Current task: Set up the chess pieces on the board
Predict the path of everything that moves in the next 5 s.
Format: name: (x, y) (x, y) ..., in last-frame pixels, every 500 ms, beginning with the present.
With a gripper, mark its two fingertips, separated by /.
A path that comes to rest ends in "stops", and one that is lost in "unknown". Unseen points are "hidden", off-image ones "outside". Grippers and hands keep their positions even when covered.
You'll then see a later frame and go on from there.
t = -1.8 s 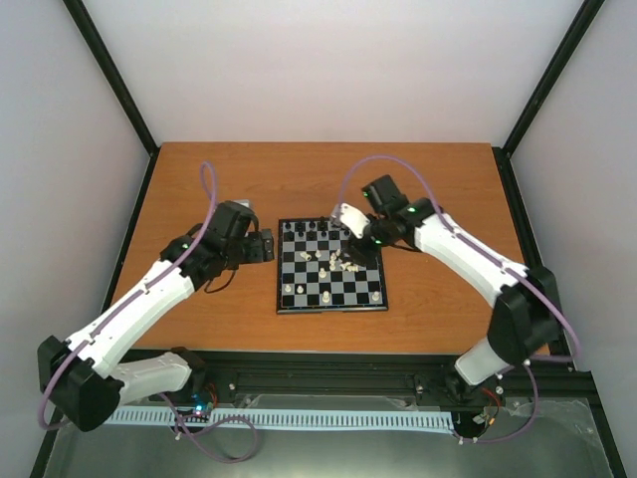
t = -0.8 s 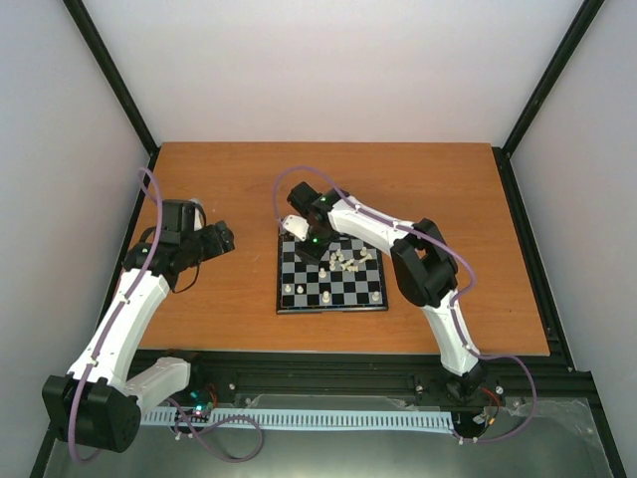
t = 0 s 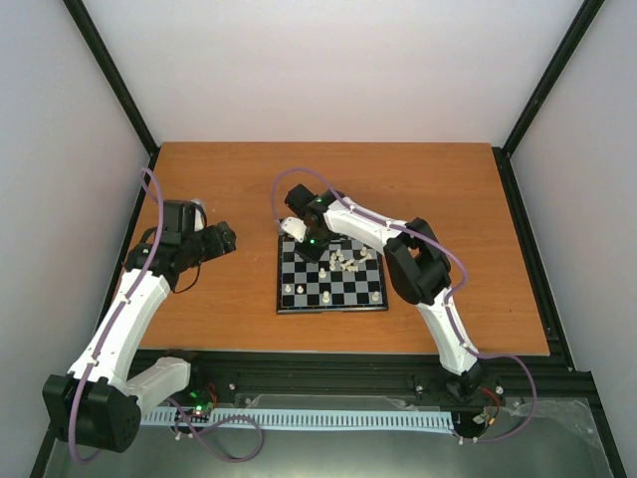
white knight: hidden hidden (322, 255) (321, 255) (321, 255) (313, 263) (308, 269) hidden hidden hidden hidden
left gripper: (235, 249)/(231, 235) (253, 244)/(258, 235) (298, 252)/(301, 244) (318, 257)/(320, 250) (321, 257)/(322, 252) (313, 265)/(314, 261) (304, 283)/(306, 278) (300, 300)/(304, 296) stops
right gripper: (304, 254)/(308, 258) (318, 246)/(322, 250) (322, 256)/(325, 260) (321, 256)/(324, 260) (321, 255)/(324, 261) (340, 249)/(345, 257) (357, 247)/(363, 255) (362, 249)/(368, 256) stops

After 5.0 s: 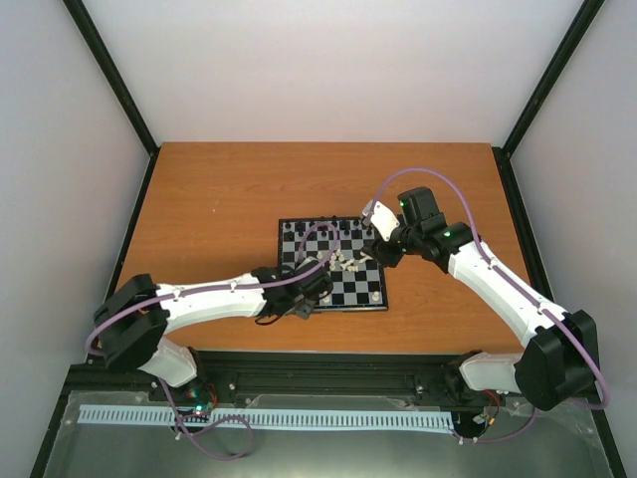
white pawn: (320, 255) hidden hidden hidden hidden hidden hidden hidden (311, 290) stops
left gripper: (298, 301)/(304, 296) (310, 275)/(317, 270) (317, 261)/(323, 256) (317, 259)/(322, 255) (312, 263)/(317, 259) (309, 270)/(314, 266) (309, 283)/(314, 279) (309, 291)/(314, 287) (314, 282)/(321, 277) (319, 274)/(325, 270) (319, 272)/(324, 268)

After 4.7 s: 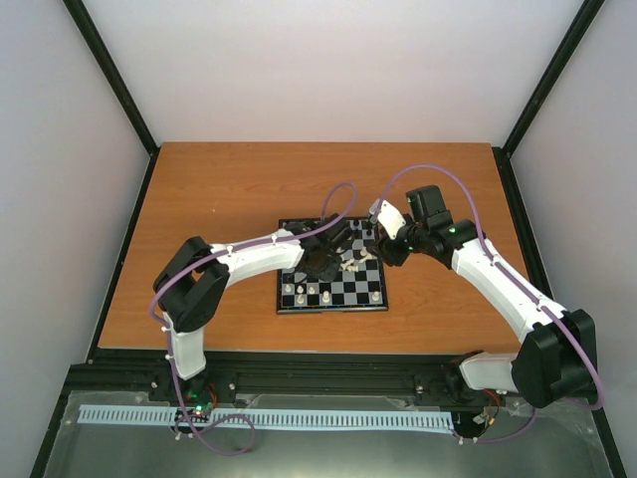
white pawn: hidden hidden hidden hidden hidden hidden (332, 267) (332, 267) (332, 268) (329, 276) (325, 285)
left gripper: (320, 274)/(324, 270) (319, 270)/(323, 266) (314, 285)/(319, 281) (310, 300)/(315, 296) (309, 302)/(316, 297) (305, 294)/(312, 284) (292, 277)/(298, 262) (276, 276)/(281, 258) (263, 275)/(267, 255) stops
right gripper: (366, 247)/(372, 255) (366, 247)/(372, 255) (366, 247)/(372, 255) (366, 247)/(372, 255) (367, 248)/(373, 256) (366, 248)/(372, 256) (358, 251)/(364, 259) (343, 258)/(349, 264) (330, 265)/(336, 270) (327, 274)/(332, 278) (323, 283)/(328, 286)

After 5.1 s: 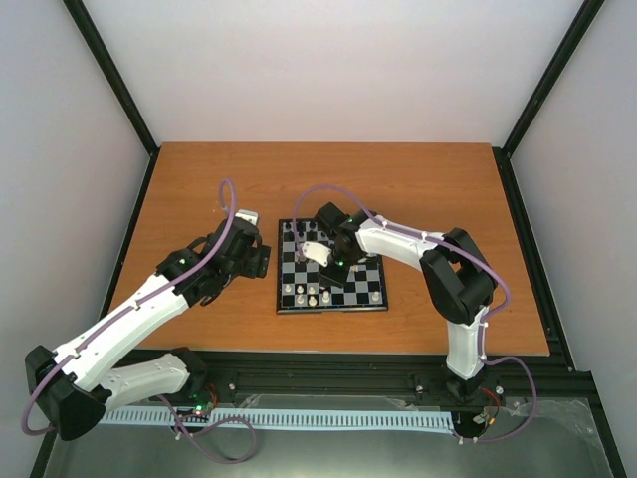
white pawn: hidden hidden hidden (331, 262) (331, 262) hidden hidden hidden hidden (336, 288) (336, 288)
right gripper: (322, 285)/(327, 288) (322, 283)/(329, 286) (328, 263)/(335, 267) (329, 258)/(336, 262) (329, 259)/(336, 263) (328, 260)/(335, 264) (328, 265)/(333, 268) (334, 275)/(338, 278) (335, 284)/(340, 287) (334, 285)/(340, 289) (334, 278)/(341, 282)

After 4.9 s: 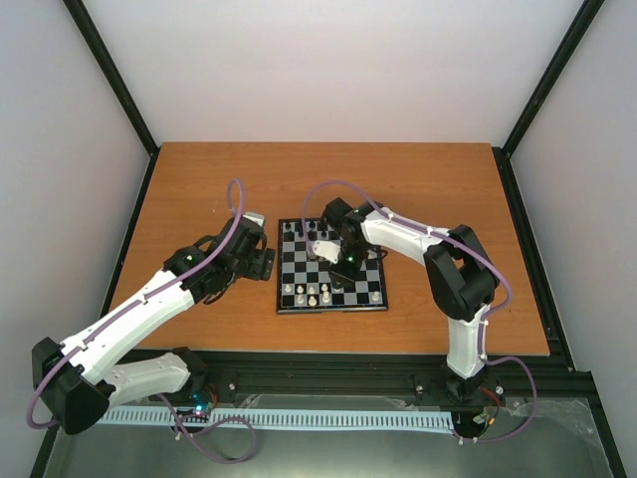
right gripper: (333, 284)/(341, 288) (333, 257)/(340, 261) (330, 254)/(336, 258) (332, 255)/(337, 258) (340, 260)/(345, 263) (353, 284)/(358, 287) (348, 285)/(353, 288) (344, 274)/(350, 278) (341, 261)/(347, 264) (337, 247)/(344, 251) (336, 250)/(342, 254)

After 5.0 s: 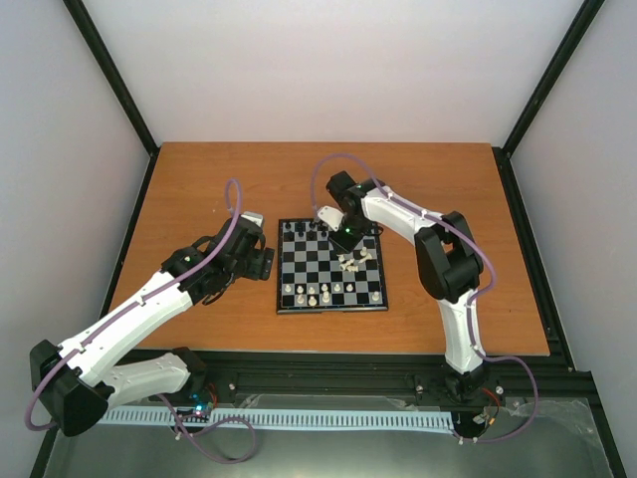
right gripper: (335, 250)/(342, 254) (335, 251)/(340, 254) (349, 250)/(354, 253) (367, 281)/(372, 284) (363, 284)/(368, 287) (360, 284)/(365, 287) (357, 282)/(362, 285) (350, 272)/(356, 276) (342, 262)/(349, 266) (338, 257)/(345, 261) (338, 255)/(344, 259)

